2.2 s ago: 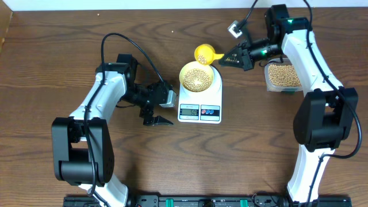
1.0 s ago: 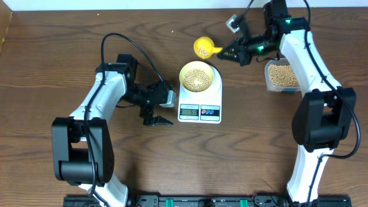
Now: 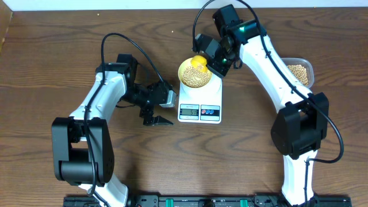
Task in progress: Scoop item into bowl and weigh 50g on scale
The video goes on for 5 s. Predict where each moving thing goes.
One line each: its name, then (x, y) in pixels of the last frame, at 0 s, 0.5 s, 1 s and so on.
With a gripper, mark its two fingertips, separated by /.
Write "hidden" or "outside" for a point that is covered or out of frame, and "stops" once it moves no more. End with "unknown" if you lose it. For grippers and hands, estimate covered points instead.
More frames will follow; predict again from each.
yellow measuring scoop: (202, 64) (199, 69) (197, 69) (198, 70) (199, 72) (199, 74) (203, 72) (203, 74) (206, 74) (209, 70) (207, 70)
yellow bowl: (195, 73) (195, 73) (195, 74) (195, 74) (194, 75) (193, 78) (195, 76) (195, 78) (196, 79) (201, 77) (203, 76)
robot's right gripper: (210, 69)/(210, 69) (206, 76)/(206, 76) (206, 70)/(206, 70) (206, 68)/(206, 68) (210, 78)/(210, 78) (208, 80)/(208, 80) (216, 77)/(216, 77) (215, 80)/(215, 80) (214, 81)/(214, 81) (223, 76)/(223, 76) (215, 75)/(215, 75)

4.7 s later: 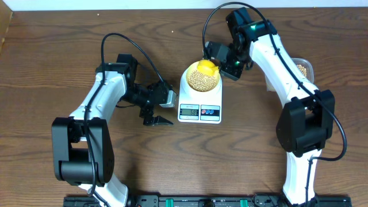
yellow measuring scoop: (210, 68) (205, 71) (207, 71) (203, 77) (204, 75) (205, 78) (205, 75) (206, 60) (205, 51) (205, 49) (207, 48)
robot's left gripper: (177, 97)/(172, 123) (177, 97)/(172, 123) (177, 97)/(172, 123) (177, 97)/(172, 123) (177, 97)/(172, 123) (177, 97)/(172, 123) (177, 97)/(172, 123) (177, 97)/(172, 123) (177, 97)/(172, 123) (175, 98)/(169, 124) (163, 103)/(156, 128)
robot's right gripper: (220, 72)/(220, 72) (216, 77)/(216, 77) (219, 76)/(219, 76) (214, 83)/(214, 83) (216, 76)/(216, 76) (216, 85)/(216, 85) (217, 84)/(217, 84) (217, 70)/(217, 70) (215, 62)/(215, 62) (215, 61)/(215, 61) (217, 60)/(217, 60)

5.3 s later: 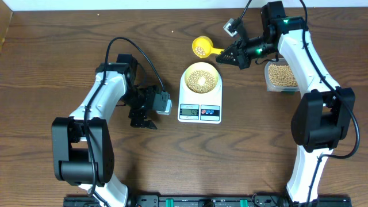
yellow measuring scoop: (207, 48) (207, 48) (207, 48) (207, 48) (207, 48) (219, 41) (252, 39) (286, 62) (296, 72) (289, 72) (290, 68)
robot's left gripper: (162, 103)/(156, 128) (162, 103)/(155, 128) (171, 96)/(165, 121) (176, 93)/(171, 119) stops
robot's right gripper: (217, 60)/(217, 60) (217, 60)/(217, 60) (217, 59)/(217, 59) (217, 59)/(217, 59) (216, 59)/(216, 59) (225, 54)/(225, 54) (263, 48)/(263, 48) (289, 73)/(289, 73) (299, 82)/(299, 82) (293, 80)/(293, 80) (289, 79)/(289, 79)

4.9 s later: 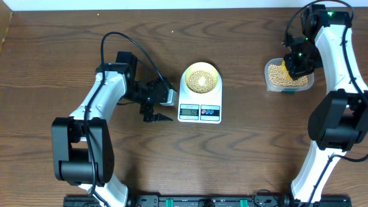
yellow measuring scoop: (290, 68) (289, 67) (289, 65) (292, 72) (295, 76) (297, 78) stops
robot's right gripper: (292, 78)/(292, 78) (292, 77)/(292, 77) (293, 75)/(293, 75) (292, 75)/(296, 75) (295, 73)/(303, 73) (299, 67)/(309, 66) (290, 38)/(316, 40) (276, 31)/(301, 34) stops

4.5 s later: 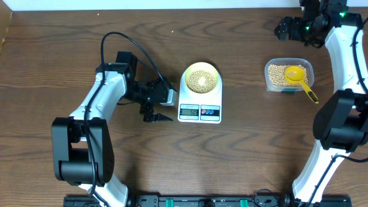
robot's right gripper: (276, 31)/(301, 34) (276, 31)/(301, 34) (276, 31)/(301, 34) (276, 31)/(301, 34) (276, 31)/(301, 34) (275, 32)/(300, 35) (283, 8)/(311, 9) outside (263, 45)/(295, 40) (264, 78)/(296, 71) (269, 109)/(299, 106)

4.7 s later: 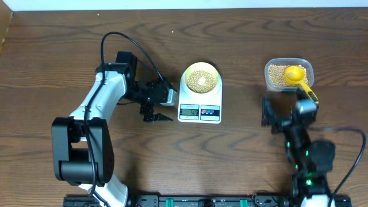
robot's right gripper: (264, 97)/(295, 90) (269, 117)/(298, 114) stops

